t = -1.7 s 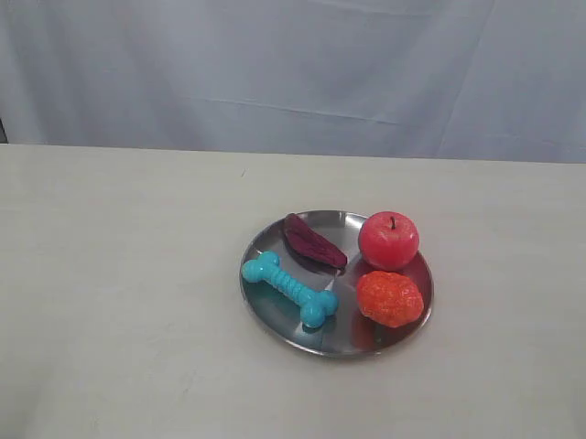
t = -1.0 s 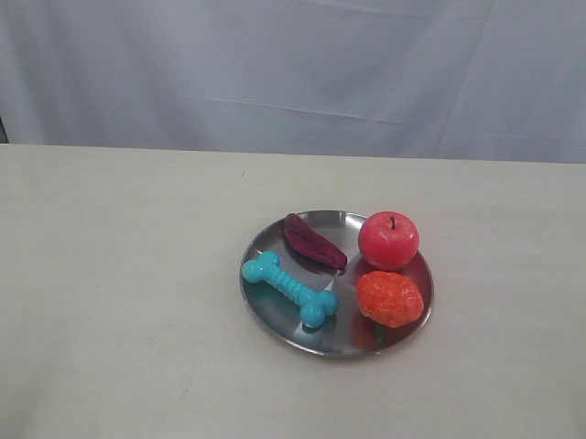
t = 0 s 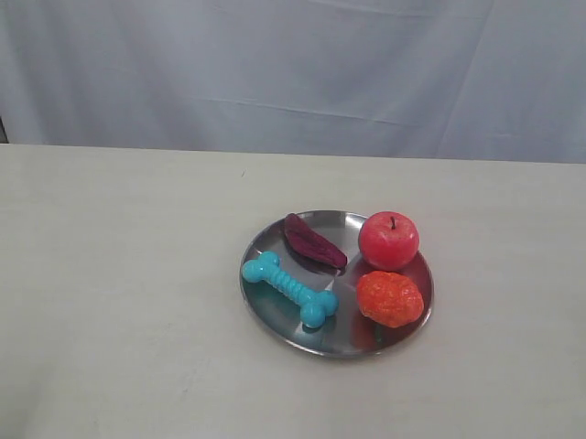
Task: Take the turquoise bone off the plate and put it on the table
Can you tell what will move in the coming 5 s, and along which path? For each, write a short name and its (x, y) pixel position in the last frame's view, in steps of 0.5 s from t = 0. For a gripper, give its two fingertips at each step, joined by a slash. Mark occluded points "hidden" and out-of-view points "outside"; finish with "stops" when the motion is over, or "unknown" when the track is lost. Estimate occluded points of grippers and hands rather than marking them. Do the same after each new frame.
robot's right gripper: outside outside outside (404, 198)/(404, 198) (327, 215)/(327, 215) (292, 247)/(292, 247) (291, 260)/(291, 260) (279, 275)/(307, 251) (277, 278)/(304, 248) (276, 298)/(302, 268) (275, 300)/(300, 272)

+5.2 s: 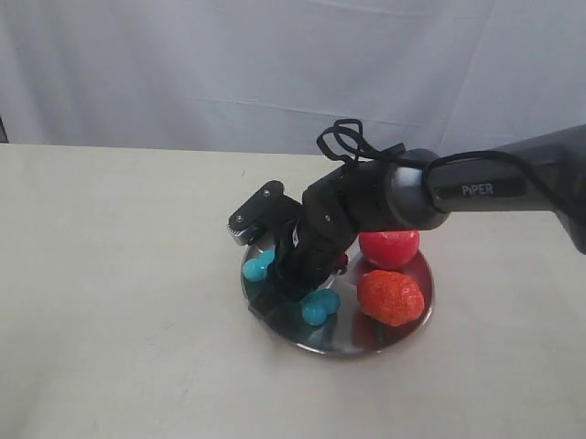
turquoise toy bone: (291, 286) (291, 285) (294, 225) (375, 215) (474, 212) (497, 249) (488, 284) (482, 299) stops
robot's right gripper: (280, 294)/(295, 278) (280, 291)/(294, 276) (281, 229)/(300, 215) (336, 215)/(359, 203) (459, 209)/(487, 203) (493, 243)/(520, 241) (474, 283)/(498, 282) (470, 296)/(494, 295) (470, 296)/(494, 295) (459, 277)/(512, 275) (511, 210)/(577, 210)

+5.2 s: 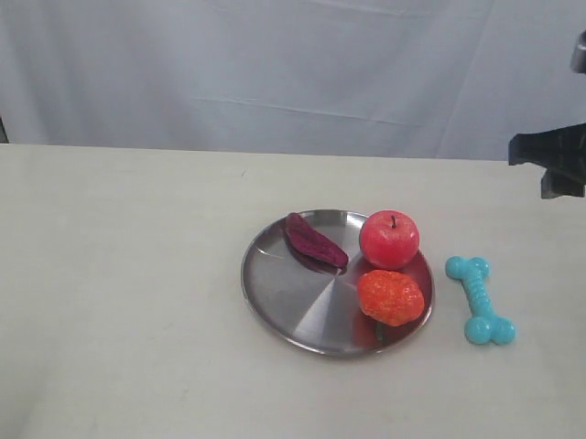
robot's right gripper: (546, 187)/outside (569, 266)/outside (563, 327)/(563, 327) (543, 223)/(543, 223) outside outside outside outside outside stops

